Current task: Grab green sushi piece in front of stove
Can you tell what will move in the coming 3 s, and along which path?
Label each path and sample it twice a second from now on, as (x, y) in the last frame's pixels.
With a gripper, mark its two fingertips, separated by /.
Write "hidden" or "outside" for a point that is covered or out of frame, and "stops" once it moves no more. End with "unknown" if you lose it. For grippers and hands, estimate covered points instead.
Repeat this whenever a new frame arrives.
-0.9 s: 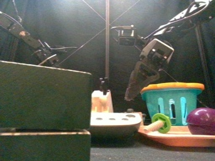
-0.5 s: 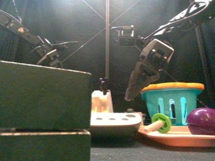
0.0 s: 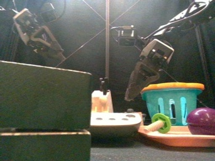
green sushi piece: (41, 119) (41, 119) (41, 119) (41, 119) (42, 120) (47, 121) (53, 122)
robot's left gripper: (62, 53)/(52, 41) (57, 49)/(39, 26) (56, 47)/(17, 7) (75, 51)/(43, 5) (75, 57)/outside (86, 81)/(61, 26) (92, 96)/(77, 63)
robot's right gripper: (130, 94)/(127, 97) (130, 96)/(127, 98) (134, 97)/(130, 99) (135, 98)/(131, 99) (135, 98)/(131, 100) (136, 99)/(132, 101) (137, 100)/(133, 101)

